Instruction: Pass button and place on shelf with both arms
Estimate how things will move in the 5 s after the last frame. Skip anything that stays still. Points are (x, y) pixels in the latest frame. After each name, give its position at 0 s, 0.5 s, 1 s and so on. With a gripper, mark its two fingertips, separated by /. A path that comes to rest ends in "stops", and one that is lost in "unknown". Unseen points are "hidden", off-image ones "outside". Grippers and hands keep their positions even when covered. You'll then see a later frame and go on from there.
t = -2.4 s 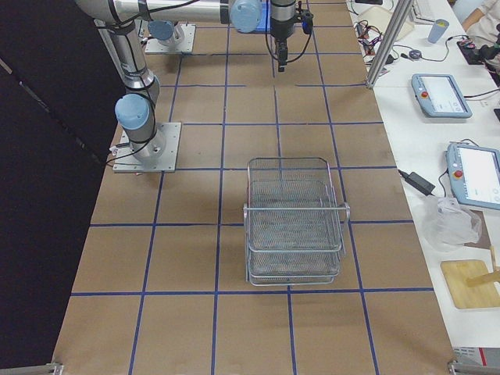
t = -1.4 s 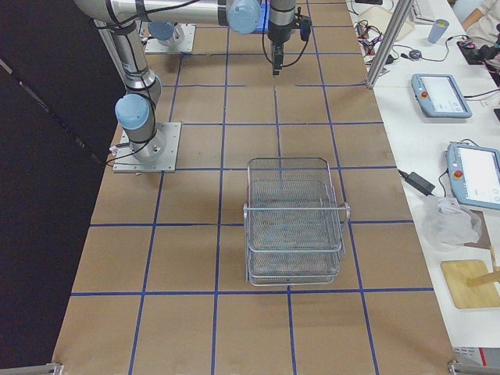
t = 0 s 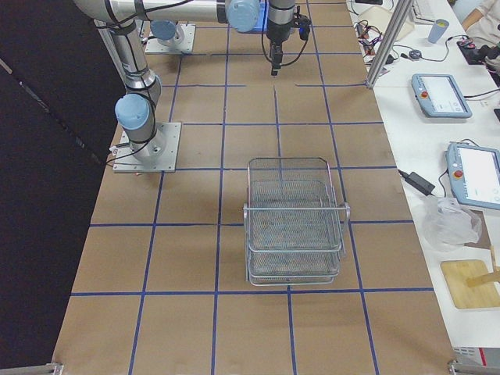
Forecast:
robot's left gripper: outside outside outside outside outside (268, 4)/(282, 4) (269, 11)/(284, 10) (268, 14)/(283, 13) (268, 15)/(282, 14) (269, 15)/(281, 15) (271, 17)/(278, 16)

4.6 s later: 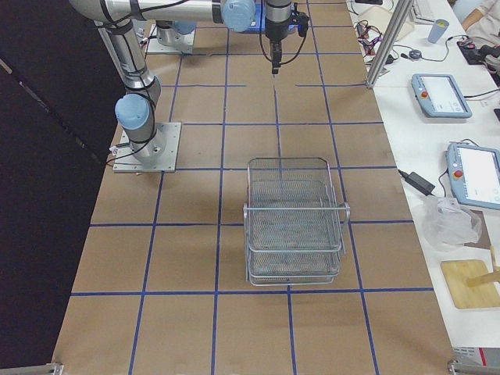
robot's left gripper: (269, 16)/(281, 15) (271, 17)/(278, 17) (269, 16)/(276, 16) (271, 9)/(278, 9) (280, 7)/(287, 7) (279, 17)/(287, 17) (278, 29)/(286, 29) (277, 43)/(285, 43) (275, 48)/(283, 48) (272, 51)/(281, 51) (271, 53)/(279, 53)
robot's right gripper: (273, 57)/(275, 73) (273, 57)/(275, 73) (273, 57)/(275, 73) (273, 57)/(275, 73) (272, 57)/(274, 73) (270, 55)/(277, 71) (264, 48)/(279, 62) (260, 57)/(280, 67) (259, 58)/(281, 62) (262, 58)/(284, 60) (266, 57)/(287, 58)

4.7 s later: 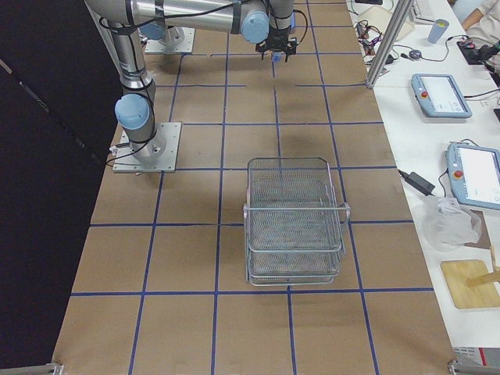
red and blue push button: (276, 53) (276, 53) (276, 53) (277, 53) (277, 51) (278, 48) (279, 48) (281, 51) (287, 69) (288, 118) (289, 168)
robot's left gripper: (272, 53)/(280, 52) (271, 53)/(279, 53) (272, 53)/(280, 52) (272, 52)/(281, 52) (272, 52)/(281, 51) (273, 50)/(281, 49) (271, 47)/(283, 46) (269, 42)/(289, 40) (283, 31)/(302, 25) (285, 20)/(303, 15) outside/(285, 3)
robot's right gripper: (264, 58)/(286, 60) (265, 57)/(287, 58) (264, 58)/(285, 59) (265, 56)/(285, 57) (271, 57)/(281, 58) (272, 56)/(282, 57) (273, 56)/(282, 56) (274, 56)/(284, 56) (289, 81)/(299, 82) (297, 141)/(308, 142) (288, 179)/(299, 180)

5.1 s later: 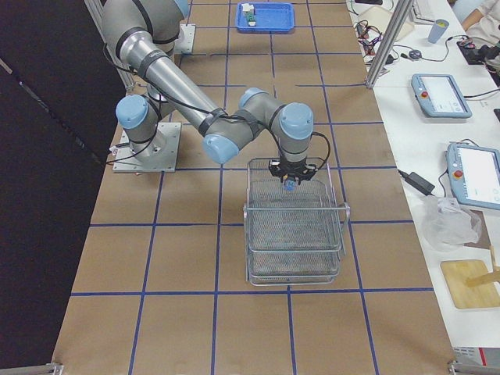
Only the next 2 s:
robot's left gripper: outside/(280, 0) outside outside outside outside
robot's right gripper: (286, 180)/(298, 182) (275, 156)/(301, 163) (269, 97)/(292, 106) (262, 56)/(278, 69) (268, 53)/(277, 69)

